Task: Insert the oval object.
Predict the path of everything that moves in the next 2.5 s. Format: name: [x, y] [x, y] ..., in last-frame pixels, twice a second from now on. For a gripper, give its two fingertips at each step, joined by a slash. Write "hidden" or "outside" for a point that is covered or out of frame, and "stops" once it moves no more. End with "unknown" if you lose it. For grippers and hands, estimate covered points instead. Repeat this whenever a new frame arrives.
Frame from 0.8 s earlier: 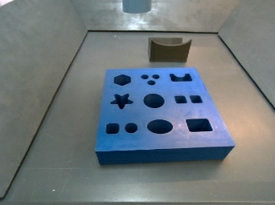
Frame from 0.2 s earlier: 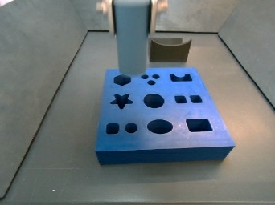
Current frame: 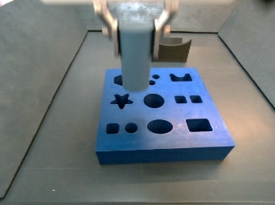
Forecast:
gray-blue oval peg: [136, 56] [135, 84] [143, 97] [157, 101] [165, 107] [154, 119]
gripper: [148, 52]/[122, 52] [147, 82]/[123, 82] [154, 93]/[130, 93] [173, 98]/[150, 98] [175, 102]/[150, 102] [163, 120]/[142, 119]

